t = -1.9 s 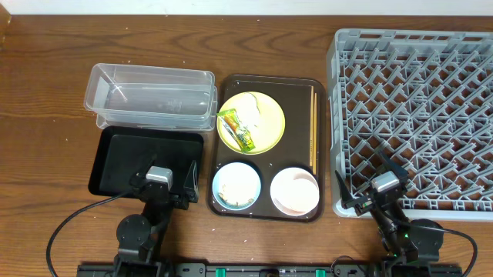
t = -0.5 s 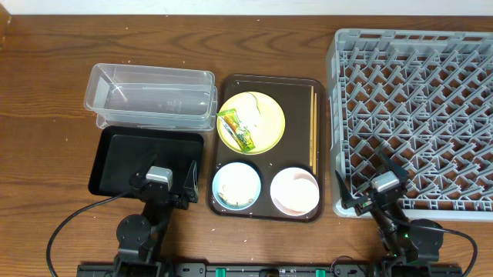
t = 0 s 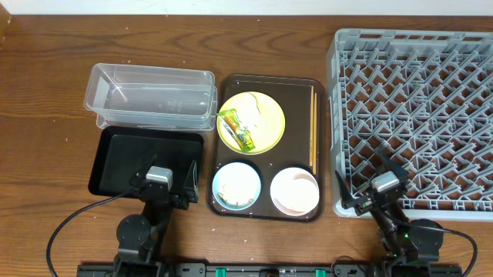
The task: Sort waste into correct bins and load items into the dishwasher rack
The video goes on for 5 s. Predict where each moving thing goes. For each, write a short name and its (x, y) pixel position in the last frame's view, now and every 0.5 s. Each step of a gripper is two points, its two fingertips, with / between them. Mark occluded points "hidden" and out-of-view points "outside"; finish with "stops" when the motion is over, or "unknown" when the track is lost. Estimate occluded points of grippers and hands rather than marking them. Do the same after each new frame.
white cup: (298, 194) (298, 194) (298, 194) (298, 194) (298, 194) (298, 194) (298, 194) (298, 194) (298, 194) (298, 194) (287, 175)
left gripper: (153, 155)/(194, 161) (153, 155)/(194, 161) (153, 155)/(194, 161) (153, 155)/(194, 161) (153, 154)/(195, 161) (158, 152)/(198, 160) (171, 145)/(204, 156) (199, 138)/(213, 146) (248, 155)/(242, 175) (293, 176)/(281, 196) (281, 163)/(274, 178)
right gripper: (337, 172)/(381, 152) (337, 172)/(381, 152) (337, 172)/(381, 152) (337, 172)/(381, 152) (337, 171)/(381, 151) (337, 170)/(381, 150) (338, 170)/(382, 149) (344, 158)/(385, 140) (340, 145)/(377, 134) (338, 146)/(373, 136) (330, 153)/(360, 136)

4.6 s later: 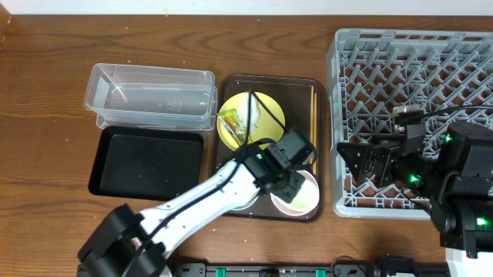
white cup: (298, 194) (284, 171) (269, 148) (293, 139) (344, 139) (394, 139) (404, 149) (406, 162) (406, 167) stops
left gripper: (302, 180)/(290, 199) (276, 159)/(270, 172) (251, 138)/(251, 145) (239, 131)/(241, 137) (236, 135)/(238, 140) (233, 139)/(235, 143) (238, 146)/(238, 151) (244, 154)/(242, 161) (259, 167)/(252, 178) (269, 180)/(259, 191) (262, 180)/(250, 185)
right gripper: (337, 146)/(373, 137) (329, 155)/(357, 135) (320, 163)/(341, 134) (333, 164)/(353, 135) (360, 160)/(384, 138) (387, 155)/(414, 141) (389, 150)/(412, 134) (385, 145)/(402, 124) (376, 139)/(394, 122) (370, 139)/(391, 124) (369, 140)/(391, 125)

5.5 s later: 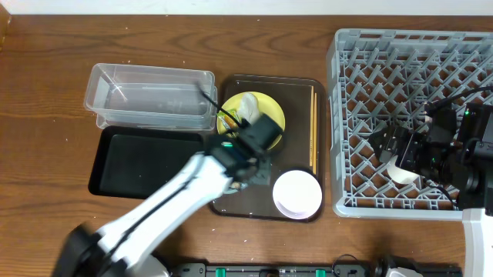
blue bowl: (229, 170) (186, 146) (182, 141) (173, 143) (181, 155) (197, 168) (226, 183) (230, 184) stops
green snack wrapper: (236, 130) (236, 130) (236, 130) (236, 130) (236, 130) (236, 130) (236, 130) (236, 130) (236, 130) (227, 132) (187, 111)
leftover rice: (230, 175) (183, 155) (168, 168) (167, 168) (166, 168) stops
left gripper: (257, 171)/(246, 177) (195, 131)/(198, 138) (176, 125)/(178, 131) (168, 127)/(170, 133) (176, 139)/(178, 144) (201, 155)/(200, 160) (246, 174)/(237, 180) (239, 154)/(243, 159) (235, 139)/(249, 145) (228, 139)/(234, 143) (183, 115)/(190, 118)

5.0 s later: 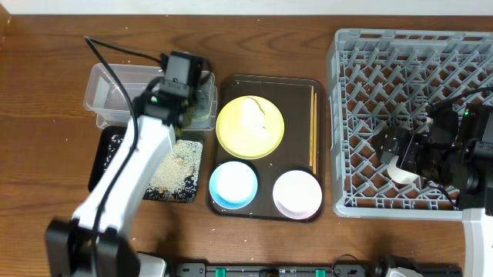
crumpled white napkin: (253, 116) (253, 116) hidden hidden hidden (159, 98) stops
left gripper: (183, 115)/(190, 118) (199, 112)/(222, 115) (242, 125)/(258, 132) (248, 125)/(257, 130) (222, 107)/(234, 111) (205, 109)/(227, 114) (249, 132)/(266, 139) (285, 150)/(298, 160) (288, 149)/(299, 157) (281, 154)/(295, 163) (259, 143)/(276, 152)

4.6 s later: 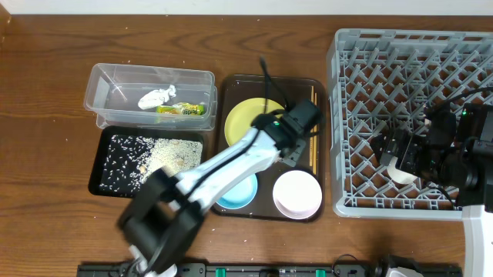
left gripper: (279, 155)/(293, 165) (254, 141)/(272, 148) (216, 123)/(239, 127) (141, 108)/(178, 105) (128, 143)/(183, 143) (130, 148)/(184, 148) (131, 154)/(184, 153) stops
right gripper: (371, 143)/(391, 128) (371, 143)/(391, 128) (371, 143)/(391, 128) (371, 143)/(391, 128) (371, 143)/(391, 128) (371, 143)/(391, 128) (371, 143)/(391, 128) (371, 141)/(392, 125) (373, 134)/(392, 119) (364, 138)/(381, 126) (338, 158)/(352, 154)

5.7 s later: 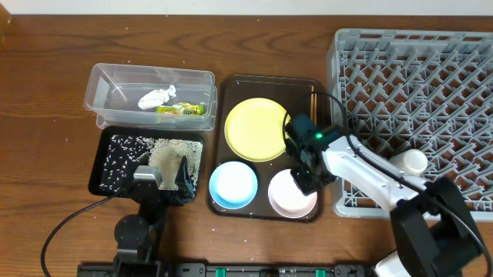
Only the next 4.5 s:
pink bowl: (293, 193) (346, 129) (429, 83) (442, 98) (419, 107) (400, 116) stops
right gripper: (301, 185)/(310, 192) (354, 137)/(365, 139) (429, 94)/(441, 91) (434, 103)/(447, 100) (407, 106)/(422, 103) (363, 119)/(381, 113) (290, 149)/(308, 143) (278, 150)/(288, 151) (270, 159)/(278, 163) (249, 179)/(259, 187)

